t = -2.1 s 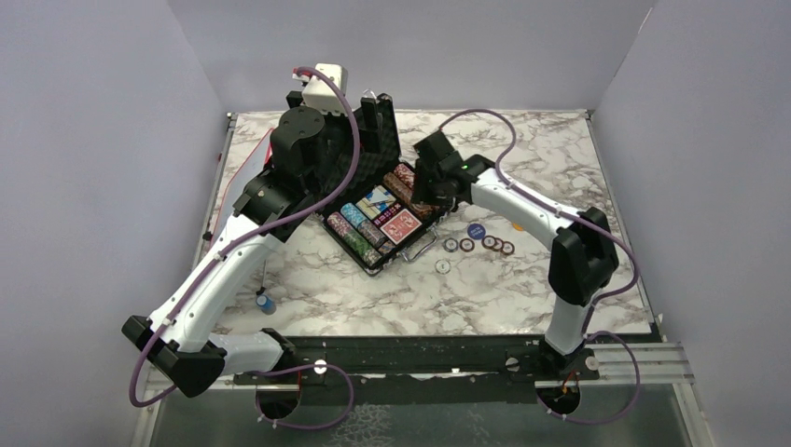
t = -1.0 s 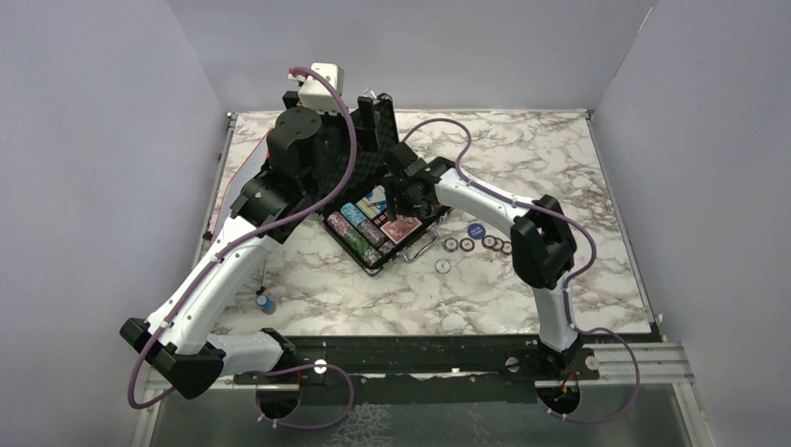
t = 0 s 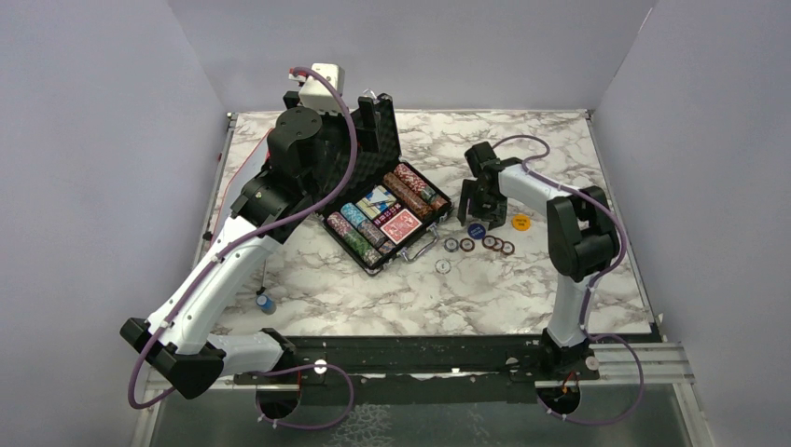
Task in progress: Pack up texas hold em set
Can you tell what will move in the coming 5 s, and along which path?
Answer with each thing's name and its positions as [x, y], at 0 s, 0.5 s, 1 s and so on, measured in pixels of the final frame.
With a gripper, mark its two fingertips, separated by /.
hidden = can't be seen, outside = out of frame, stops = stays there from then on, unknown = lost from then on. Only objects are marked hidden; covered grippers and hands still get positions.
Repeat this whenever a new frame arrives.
blue blind button: [476, 231] [476, 231] [476, 231] [457, 220] [427, 213] [405, 223] stops
robot's right gripper: [465, 223]/[489, 227] [465, 228]/[487, 231] [468, 229]/[484, 231] [452, 214]/[468, 215] [399, 213]/[416, 211] [394, 223]/[412, 220] [393, 220]/[415, 218] [495, 193]/[516, 203] [513, 213]/[535, 226] stops

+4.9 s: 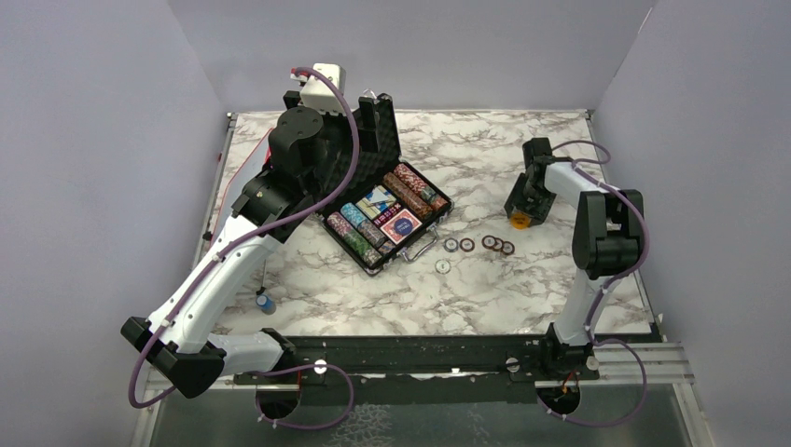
orange blind button: [520, 220] [516, 219] [502, 222] [464, 214] [420, 204] [379, 195] stops
robot's left gripper: [330, 109]/[376, 113] [330, 109]/[376, 113] [330, 109]/[376, 114] [331, 109]/[376, 113] [329, 109]/[375, 113] [330, 110]/[375, 114] [330, 112]/[375, 116] [328, 114]/[373, 119] [333, 120]/[377, 125] stops
robot's right gripper: [511, 217]/[530, 225] [513, 215]/[526, 221] [496, 218]/[510, 223] [415, 181]/[430, 184] [373, 194]/[387, 196] [371, 191]/[386, 192] [367, 190]/[389, 192] [409, 206]/[434, 206] [433, 253]/[457, 253] [434, 261]/[452, 260] [434, 265]/[451, 264]

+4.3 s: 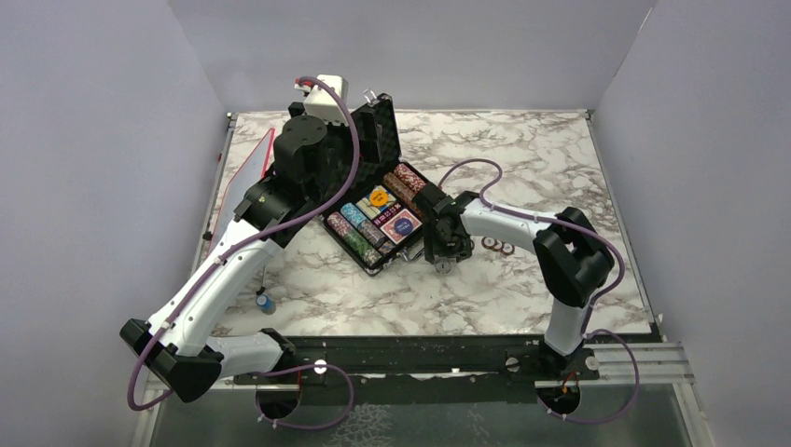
white poker chip: [442, 265] [443, 266] [443, 267] [443, 267] [435, 259] [428, 251] [423, 245] hidden hidden hidden hidden
robot's left gripper: [335, 122]/[379, 126] [335, 122]/[379, 127] [339, 141]/[381, 145] [378, 227]/[406, 233] [400, 245]/[420, 246] [410, 243]/[420, 243] [415, 244]/[417, 244] [410, 239]/[410, 239] [391, 249]/[391, 249] [378, 257]/[378, 257] [377, 256]/[377, 256]
robot's right gripper: [433, 261]/[456, 259] [433, 263]/[451, 262] [436, 265]/[449, 264] [437, 256]/[449, 257] [422, 247]/[432, 253] [419, 241]/[428, 250] [414, 239]/[422, 248] [424, 216]/[446, 237] [453, 231]/[476, 249] stops

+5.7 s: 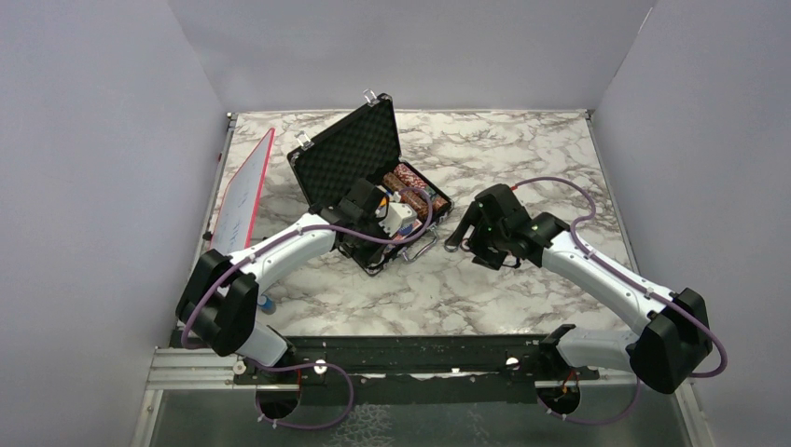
robot's left gripper: [380, 261]/[380, 261] [377, 260]/[377, 260] [377, 257]/[377, 257] [377, 255]/[377, 255] [382, 255]/[382, 255] [378, 256]/[378, 256] [376, 259]/[378, 261] [377, 258]/[377, 259] [378, 261]/[378, 261] [376, 247]/[382, 254] [386, 218]/[409, 229]
robot's right gripper: [449, 242]/[473, 258] [448, 244]/[472, 259] [446, 244]/[470, 259] [445, 245]/[469, 260] [445, 245]/[469, 260] [445, 245]/[469, 260] [446, 244]/[470, 259] [447, 243]/[471, 258] [448, 243]/[472, 258] [450, 239]/[476, 250] [441, 238]/[465, 242]

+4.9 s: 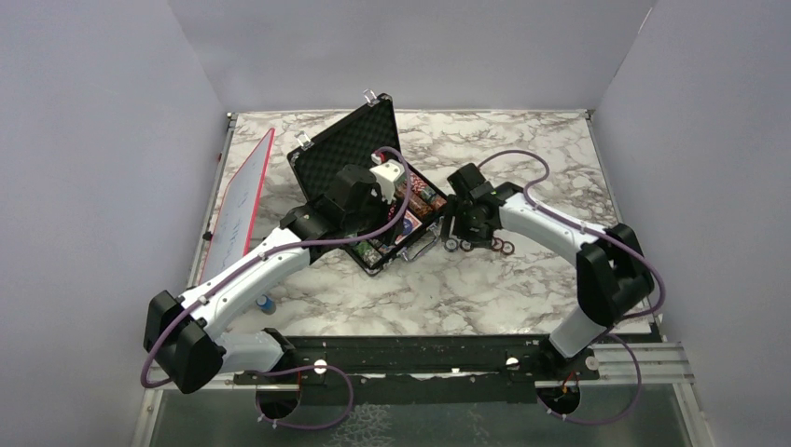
blue-rimmed poker chip: [451, 245] [450, 245] [442, 249] [439, 251] [439, 251] [439, 251] [441, 250] [445, 242] [443, 227] [440, 219] [438, 217]
robot's left gripper: [382, 216]/[404, 230] [387, 218]/[411, 227] [382, 214]/[414, 225] [404, 225]/[426, 229] [392, 223]/[415, 218] [390, 232]/[411, 224] [390, 235]/[411, 227] [401, 234]/[417, 230] [426, 233]/[442, 232] [428, 220]/[436, 218] [430, 223]/[430, 223]
robot's right gripper: [445, 239]/[470, 245] [443, 242]/[463, 245] [447, 241]/[459, 243] [447, 220]/[456, 224] [438, 247]/[460, 247] [432, 256]/[450, 252] [435, 251]/[452, 247] [442, 247]/[453, 246] [438, 220]/[448, 226] [431, 215]/[439, 223] [428, 204]/[452, 225]

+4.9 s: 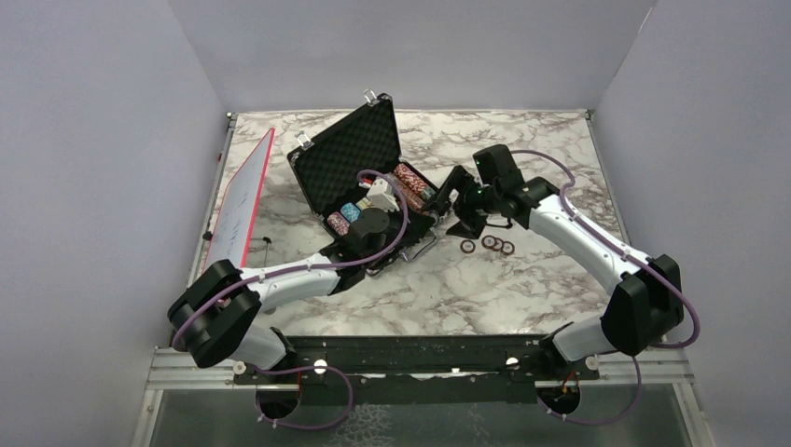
robot's left gripper: [432, 219]/[432, 219] [404, 230]/[404, 230] [379, 237]/[379, 237] [383, 235]/[383, 235] [383, 237]/[385, 238] [382, 236]/[386, 239] [390, 213]/[402, 221] [406, 192]/[426, 201] [406, 194]/[426, 202] stops
robot's right gripper: [424, 208]/[447, 230] [452, 204]/[477, 222] [454, 211]/[479, 228] [456, 215]/[481, 232] [457, 215]/[482, 232] [457, 216]/[482, 232] [477, 224]/[507, 237] [484, 234]/[517, 244] [475, 230]/[506, 236] [484, 241]/[514, 246] [484, 240]/[517, 249]

